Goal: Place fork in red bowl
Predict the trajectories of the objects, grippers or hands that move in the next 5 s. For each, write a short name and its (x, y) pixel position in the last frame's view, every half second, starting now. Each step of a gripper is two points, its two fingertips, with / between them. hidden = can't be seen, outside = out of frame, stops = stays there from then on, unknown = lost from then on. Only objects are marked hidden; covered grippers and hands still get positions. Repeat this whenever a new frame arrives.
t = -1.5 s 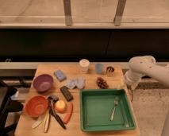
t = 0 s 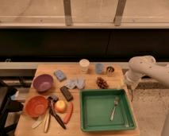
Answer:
metal fork: (115, 108) (115, 108) (115, 108) (115, 108) (115, 108) (115, 108) (116, 109) (117, 107) (111, 98) (98, 92) (84, 95)
robot's right gripper: (119, 88)/(133, 88) (118, 88)/(132, 87) (113, 93)/(128, 91) (111, 103)/(126, 101) (110, 107)/(125, 106) (113, 108)/(121, 107) (117, 106)/(118, 106) (117, 105)/(118, 105) (114, 96)/(115, 96) (100, 89)/(101, 89) (84, 93)/(85, 92)

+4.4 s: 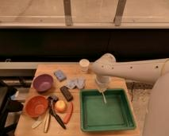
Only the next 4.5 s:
metal fork: (102, 91) (84, 95) (83, 95) (70, 99) (56, 104) (43, 108) (37, 106) (37, 105) (39, 104) (40, 103)
robot's right gripper: (103, 90)/(104, 90) (85, 93)/(86, 92) (84, 93)/(85, 92) (79, 93)/(80, 93) (60, 98)/(60, 96) (42, 107)/(43, 105) (36, 104)/(36, 103) (36, 106)/(36, 105) (36, 107)/(39, 99) (35, 109)/(44, 92)

